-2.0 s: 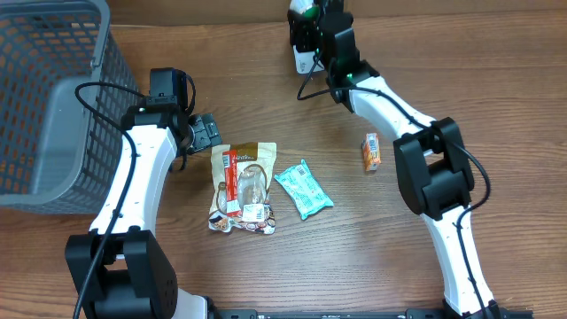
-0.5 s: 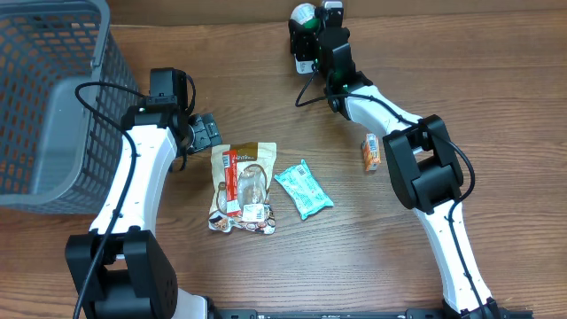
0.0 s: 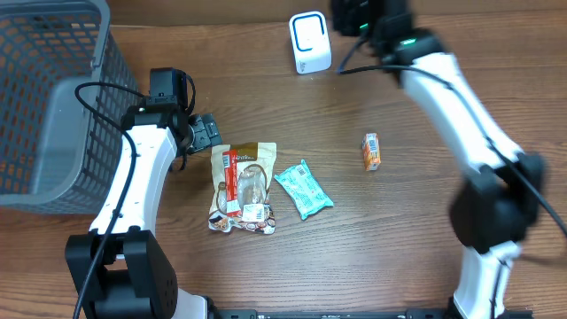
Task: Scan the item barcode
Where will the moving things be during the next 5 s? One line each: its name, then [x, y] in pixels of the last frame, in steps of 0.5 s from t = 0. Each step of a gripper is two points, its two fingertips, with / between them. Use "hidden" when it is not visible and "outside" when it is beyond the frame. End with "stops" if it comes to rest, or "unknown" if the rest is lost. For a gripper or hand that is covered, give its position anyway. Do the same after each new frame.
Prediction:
small orange box: [371, 152] [371, 152] [371, 152] [371, 152] [371, 152] [370, 152] [369, 152] [350, 156] stops
robot's right gripper: [341, 2]/[369, 5] [432, 90]/[462, 99] [427, 142]/[452, 151] [427, 147]/[466, 163] [424, 104]/[467, 121] [410, 134]/[410, 134] [377, 150]/[377, 150] [352, 153]/[356, 153] [355, 157]/[367, 156] stops

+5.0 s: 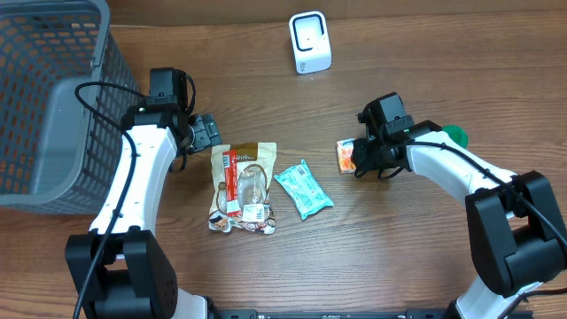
small orange box: [350, 156] [350, 156] [350, 156] [351, 158] [357, 149] [375, 81] [367, 14] hidden hidden hidden [324, 32]
robot's right gripper: [355, 160]/[367, 158] [355, 156]/[367, 155] [357, 158]/[367, 157] [360, 160]/[360, 160] [370, 163]/[370, 163] [390, 86]/[390, 86] outside [348, 10]/[348, 10] [324, 19]/[324, 19] [321, 21]/[321, 21] [321, 24]/[321, 24]

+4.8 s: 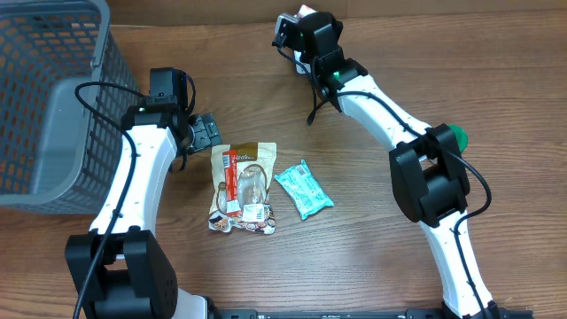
small orange box: [307, 15] [349, 56] [392, 97] [395, 135] [397, 145] stops
teal packet: [304, 190] [304, 190] [304, 190] [304, 190] [304, 190] [304, 190] [304, 190] [305, 187] [324, 165] stops
robot's left gripper: [169, 153]/[209, 137] [169, 153]/[209, 137] [169, 153]/[209, 137] [169, 153]/[209, 137] [169, 153]/[209, 137] [169, 153]/[209, 137] [169, 153]/[209, 137] [169, 153]/[209, 137] [169, 153]/[209, 137] [169, 153]/[209, 137] [202, 141]/[224, 132]
robot's right gripper: [319, 22]/[319, 22] [334, 31]/[334, 31] [400, 94]/[400, 94] [395, 136]/[407, 136] [369, 141]/[387, 141] [297, 181]/[313, 176] [293, 207]/[300, 204] [317, 201]/[322, 199] [327, 175]/[344, 171] [346, 160]/[365, 159] [353, 162]/[372, 162]

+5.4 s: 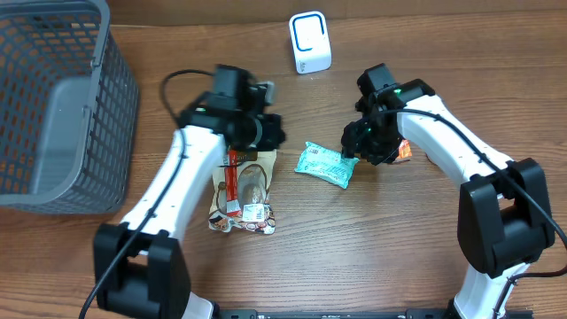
teal packet: [326, 165] [327, 166] [325, 167] [323, 168] [321, 167] [324, 164] [324, 166] [326, 165] [331, 160] [337, 145] [344, 117]
robot's left gripper: [280, 137]/[280, 137] [312, 145]/[312, 145] [314, 155]/[314, 155] [313, 157]/[313, 157] [308, 155]/[320, 153] [302, 157]/[312, 156] [303, 177]/[312, 177] [281, 138]/[295, 136] [190, 116]/[216, 105] [164, 122]/[203, 103] [164, 122]/[203, 103]
robot's right gripper: [345, 157]/[368, 159] [345, 154]/[367, 159] [339, 163]/[358, 170] [337, 166]/[344, 169] [339, 166]/[339, 166] [341, 161]/[342, 161] [342, 163]/[343, 163] [343, 164]/[344, 164] [350, 149]/[350, 149] [353, 148]/[353, 148] [362, 107]/[363, 107]

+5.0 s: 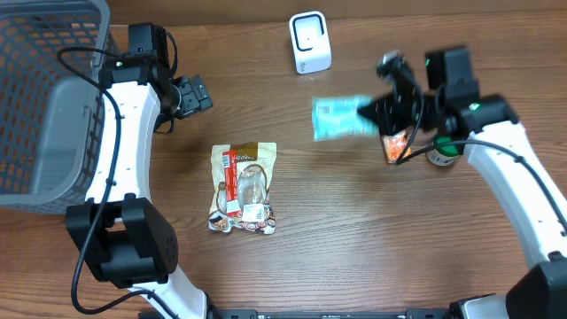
teal packet: [344, 117] hidden hidden [324, 9] [322, 19] [321, 23] [321, 29] [320, 27] hidden [367, 137] [361, 158]
robot's right gripper: [362, 107]/[363, 107] [369, 2]/[369, 2] outside [336, 12]/[336, 12] [316, 24]/[316, 23] [323, 23]/[323, 23] [325, 28]/[326, 27] [325, 25]/[325, 24] [375, 65]/[375, 65] [378, 143]/[378, 143] [373, 154]/[373, 154]

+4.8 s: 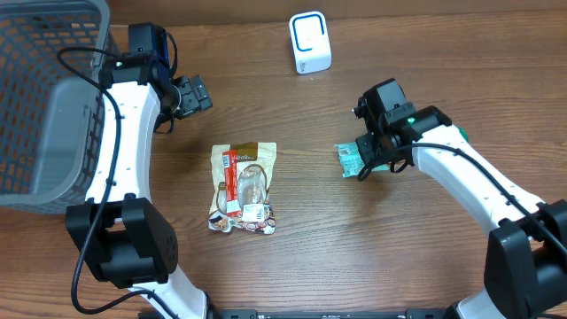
teal packet: [363, 159] [358, 158] [355, 160] [355, 160] [363, 165] [365, 169] [366, 170] [368, 169] [377, 166] [383, 163] [387, 161]
robot's right gripper: [373, 151]/[374, 150] [373, 157]/[373, 158] [362, 156]/[390, 173] [368, 152]/[373, 153] [374, 181]/[376, 181] [360, 157]/[366, 158] [349, 167]/[352, 167] [346, 169]/[348, 169] [368, 169]/[370, 169] [368, 160]/[370, 160] [272, 161]/[284, 158]

